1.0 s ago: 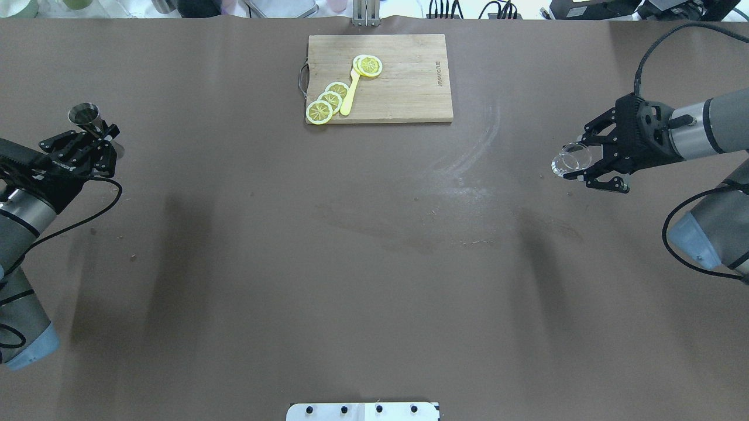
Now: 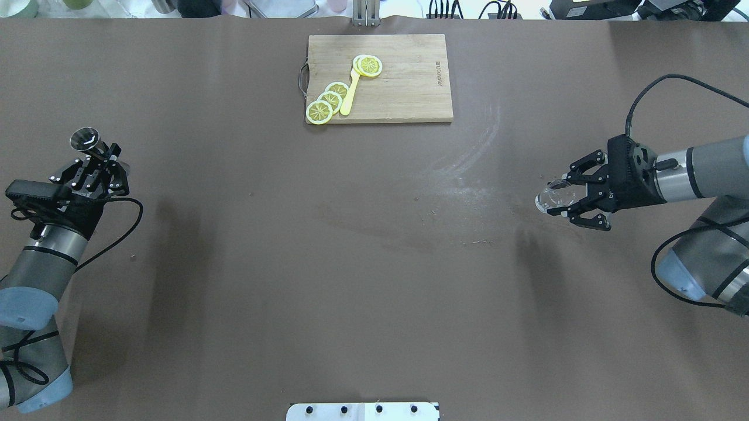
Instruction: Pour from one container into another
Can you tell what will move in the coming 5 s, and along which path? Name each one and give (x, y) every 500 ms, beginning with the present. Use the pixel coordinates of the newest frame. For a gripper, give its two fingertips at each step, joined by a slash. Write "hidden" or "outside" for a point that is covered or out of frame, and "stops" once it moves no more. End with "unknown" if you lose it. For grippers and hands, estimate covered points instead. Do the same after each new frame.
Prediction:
metal jigger: (99, 153) (106, 156) (97, 171) (93, 200) (97, 215) (102, 225) stops
small clear glass cup: (554, 200) (526, 235) (522, 250) (521, 259) stops
robot's left gripper: (108, 144)/(119, 145) (111, 147)/(122, 148) (96, 159)/(107, 159) (96, 189)/(107, 188) (101, 204)/(111, 203) (105, 213)/(115, 211) (100, 217)/(123, 214) (87, 223)/(132, 218) (60, 216)/(109, 212) (32, 207)/(84, 201) (47, 184)/(103, 183)
robot's right gripper: (548, 212)/(548, 190) (519, 248)/(517, 225) (519, 264)/(517, 241) (519, 271)/(517, 248) (519, 273)/(517, 250) (523, 272)/(520, 243) (531, 271)/(527, 228) (541, 276)/(538, 233) (571, 262)/(569, 220) (613, 207)/(621, 169) (637, 171)/(653, 137)

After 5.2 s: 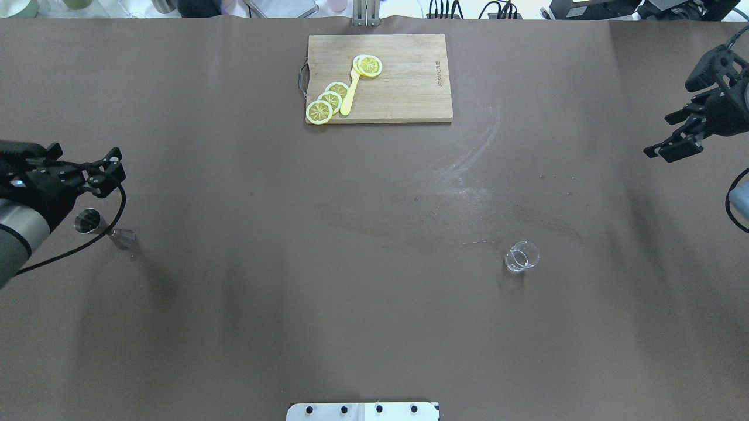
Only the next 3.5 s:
robot's left gripper: (63, 147)/(118, 152) (83, 92)/(130, 97) outside/(40, 87) outside outside outside outside outside
robot's right gripper: (647, 154)/(667, 123) (682, 140)/(711, 114) (747, 140)/outside outside outside outside stops

